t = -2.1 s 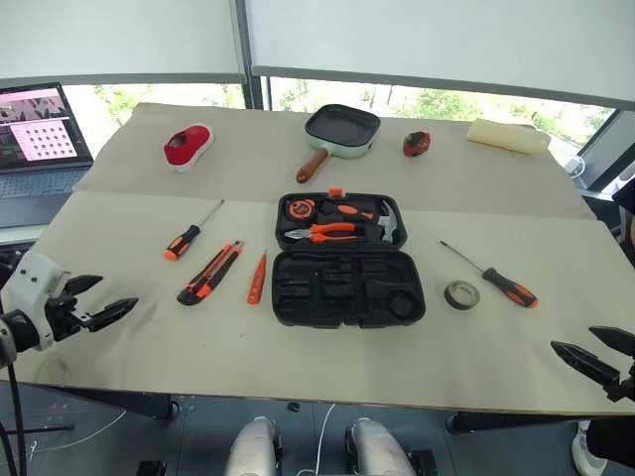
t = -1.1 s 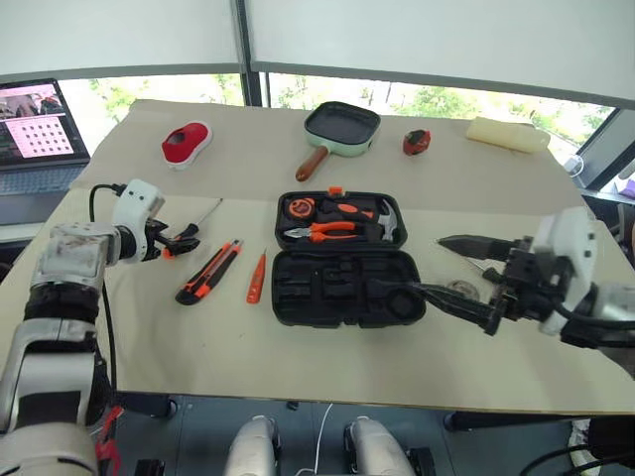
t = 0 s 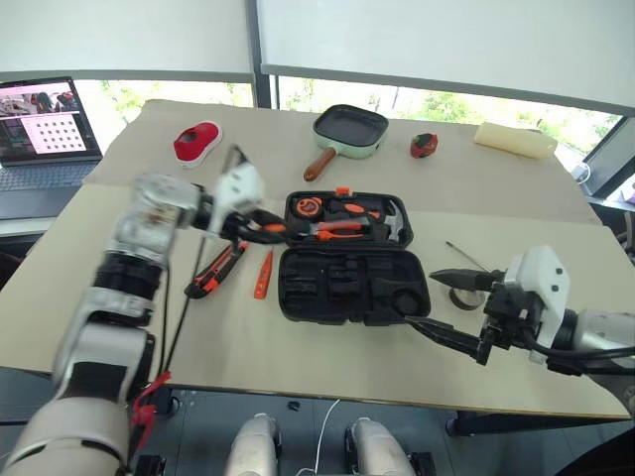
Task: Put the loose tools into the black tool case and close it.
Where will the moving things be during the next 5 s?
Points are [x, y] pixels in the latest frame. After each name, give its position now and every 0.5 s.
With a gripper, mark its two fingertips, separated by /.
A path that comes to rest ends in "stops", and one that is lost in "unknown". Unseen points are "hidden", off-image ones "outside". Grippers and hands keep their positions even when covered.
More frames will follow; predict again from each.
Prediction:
black and orange screwdriver: [290, 228] [329, 255] [335, 257] [333, 255] [334, 257] [333, 258] stops
black and orange screwdriver: [502, 281] [503, 281] [504, 281] [506, 282] [506, 282] [504, 281] [498, 278] [499, 279] [499, 278] [462, 273] [410, 269]
left gripper: [284, 222]/[286, 238] [309, 252]/[308, 262] [319, 254]/[317, 264] [317, 252]/[314, 263] [330, 254]/[327, 261] [328, 246]/[325, 260] [313, 223]/[310, 257] [316, 290]/[304, 339] [316, 283]/[310, 333] [307, 276]/[301, 324] [297, 270]/[292, 316]
right gripper: [429, 275]/[404, 317] [431, 273]/[402, 313] [435, 271]/[401, 308] [435, 271]/[403, 308] [435, 272]/[403, 310] [483, 291]/[447, 321] [604, 335]/[554, 346] [559, 289]/[522, 305] [519, 286]/[501, 294] [478, 277]/[467, 287] [428, 267]/[421, 279]

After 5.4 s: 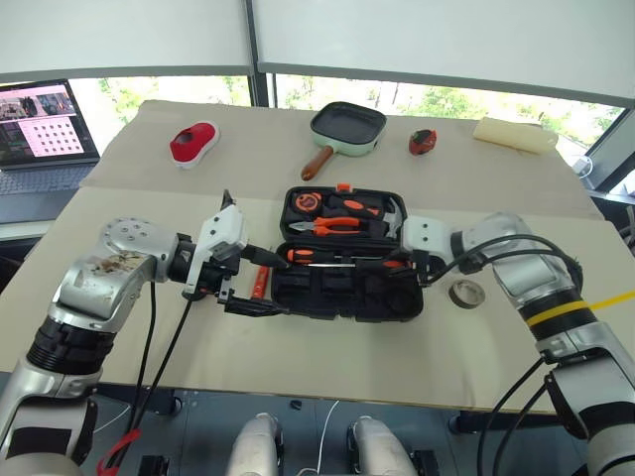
orange voltage tester pen: [262, 277] [260, 277] [260, 277] [260, 277] [260, 275] [268, 274] [258, 276] [262, 275] [257, 267] [248, 238] [321, 273]
left gripper: [290, 266]/[286, 310] [289, 259]/[292, 304] [290, 261]/[292, 305] [288, 260]/[292, 304] [257, 262]/[269, 299] [160, 279]/[193, 301] [234, 264]/[252, 275] [252, 262]/[271, 280] [248, 265]/[260, 274] [236, 239]/[247, 247] [301, 267]/[303, 279]
right gripper: [387, 259]/[385, 274] [385, 259]/[380, 276] [361, 259]/[356, 268] [359, 259]/[354, 267] [360, 258]/[354, 273] [376, 261]/[361, 307] [379, 263]/[358, 307] [375, 265]/[350, 305] [379, 266]/[353, 304] [392, 278]/[365, 316] [405, 284]/[380, 320]

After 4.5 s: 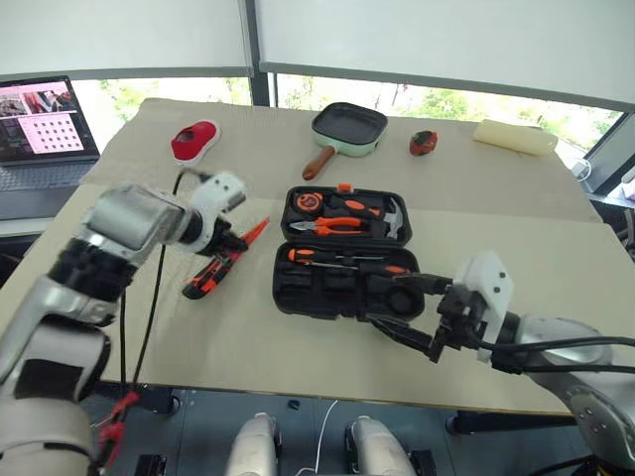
orange voltage tester pen: [248, 238] [321, 273] [321, 269] [319, 268] [316, 269] [319, 269] [317, 269] [317, 269] [307, 270] [316, 270] [314, 270]
left gripper: [236, 239]/[247, 247] [301, 267]/[303, 279] [303, 261]/[302, 274] [307, 259]/[303, 274] [307, 245]/[304, 255] [317, 266]/[316, 274] [328, 257]/[326, 263] [326, 262]/[324, 268] [296, 250]/[294, 261] [169, 266]/[195, 295] [196, 261]/[221, 278]
right gripper: [392, 278]/[365, 316] [405, 284]/[380, 320] [404, 284]/[376, 319] [400, 284]/[371, 317] [400, 285]/[372, 317] [408, 283]/[379, 315] [405, 285]/[377, 317] [405, 285]/[377, 317] [405, 272]/[376, 304] [378, 258]/[358, 297] [371, 267]/[350, 308]

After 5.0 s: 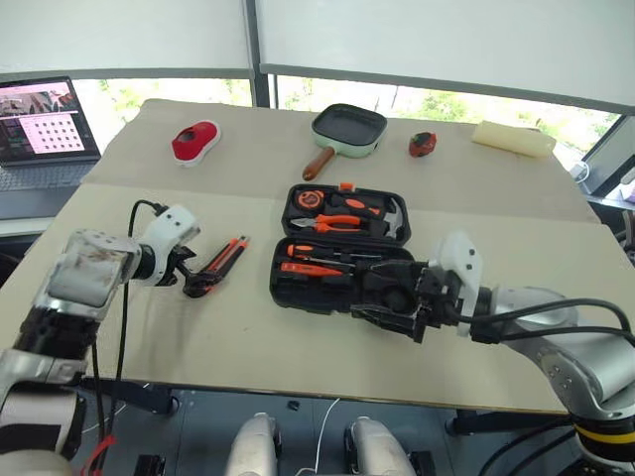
orange and black utility knife: [216, 267] [252, 269] [298, 274] [322, 285] [323, 291] [324, 296] stops
left gripper: [196, 261]/[221, 278] [239, 265]/[251, 285] [285, 263]/[287, 291] [305, 270]/[304, 297] [303, 277]/[302, 302] [307, 270]/[305, 284] [312, 272]/[309, 282] [317, 280]/[314, 288] [319, 260]/[319, 279] [310, 263]/[313, 311] [319, 265]/[322, 313]
right gripper: [371, 267]/[350, 308] [385, 275]/[363, 316] [398, 284]/[375, 322] [402, 288]/[377, 324] [404, 290]/[376, 324] [404, 288]/[376, 323] [404, 290]/[376, 323] [405, 293]/[377, 325] [476, 304]/[437, 330] [526, 315]/[488, 341] [459, 289]/[435, 308]

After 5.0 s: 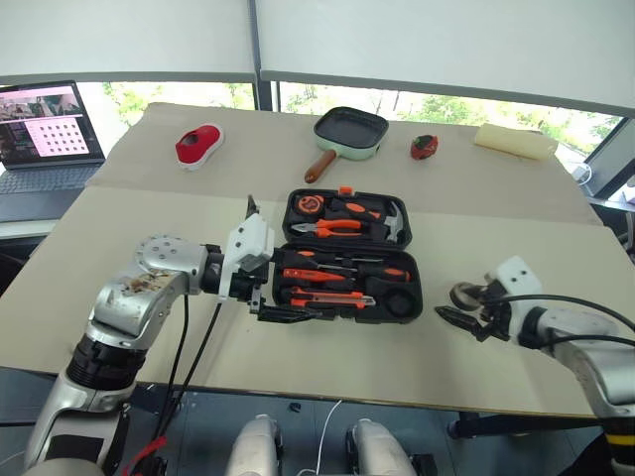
black tool case: [347, 256] [346, 256] [348, 256] [348, 256] [349, 256] [348, 256] [349, 256] [339, 285] stops
black and orange screwdriver: [329, 258] [328, 258] [330, 258] [330, 258] [331, 258] [330, 258] [331, 258] [319, 286] [316, 292] stops
black and orange screwdriver: [366, 271] [365, 271] [367, 271] [368, 272] [369, 272] [368, 272] [369, 272] [360, 301] [359, 307] stops
orange voltage tester pen: [316, 275] [315, 275] [316, 275] [317, 275] [319, 275] [317, 275] [317, 275] [303, 306] [301, 313] stops
orange and black utility knife: [327, 298] [325, 297] [327, 298] [328, 298] [329, 298] [328, 298] [329, 298] [316, 332] [314, 340] stops
roll of black tape: [467, 297] [464, 295] [405, 290] [405, 300] [403, 302] [402, 302] [404, 303] [398, 336] [396, 345] stops
left gripper: [319, 265]/[322, 313] [317, 263]/[321, 311] [317, 264]/[321, 313] [317, 264]/[321, 313] [316, 262]/[320, 312] [243, 245]/[256, 265] [275, 266]/[276, 274] [257, 297]/[257, 308] [261, 286]/[259, 297] [271, 255]/[266, 266] [274, 235]/[269, 245]
right gripper: [459, 289]/[435, 308] [457, 287]/[446, 295] [399, 286]/[385, 298] [398, 297]/[383, 311] [408, 284]/[388, 320] [462, 253]/[443, 264] [422, 262]/[420, 268] [418, 306]/[417, 314] [415, 298]/[413, 307] [406, 265]/[404, 274] [403, 243]/[401, 251]

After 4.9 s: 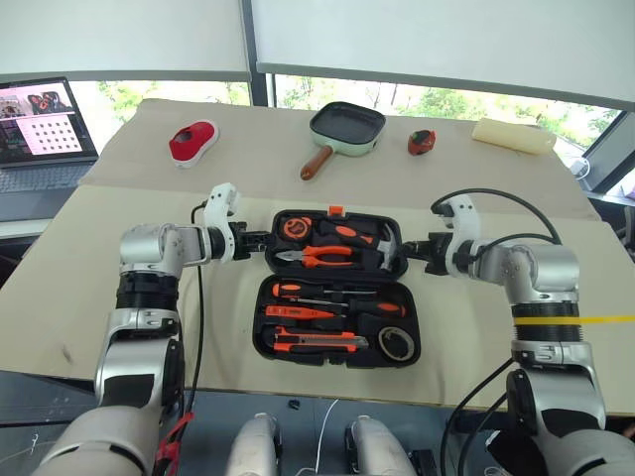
black tool case: [336, 289] [336, 288] [327, 305] [318, 340] [316, 353] [314, 345] [340, 318] [345, 310] stops
black and orange screwdriver: [317, 291] [315, 297] [306, 306] hidden hidden hidden hidden hidden hidden hidden hidden
black and orange screwdriver: [358, 305] [357, 312] [346, 329] hidden hidden hidden hidden hidden hidden hidden hidden
orange voltage tester pen: [302, 312] [299, 319] [284, 329] [278, 337] hidden hidden hidden hidden hidden hidden hidden
orange and black utility knife: [315, 340] [313, 347] [292, 359] [283, 366] hidden hidden hidden hidden hidden hidden hidden
roll of black tape: [396, 343] [394, 352] [375, 380] [364, 398] hidden hidden hidden hidden hidden hidden hidden
left gripper: [275, 235]/[270, 246] [269, 233]/[266, 244] [255, 242]/[256, 254] [206, 282]/[221, 296] [195, 312]/[220, 344] [224, 321]/[226, 345] [252, 332]/[254, 352] [274, 277]/[278, 294] [305, 273]/[305, 289] [329, 284]/[328, 302] [353, 296]/[350, 315]
right gripper: [402, 244]/[400, 252] [408, 247]/[406, 254] [416, 280]/[413, 289] [415, 346]/[412, 362] [431, 391]/[427, 416] [411, 361]/[408, 372] [429, 317]/[427, 323] [410, 336]/[408, 341] [402, 333]/[400, 339] [395, 342]/[393, 347] [388, 350]/[386, 355]

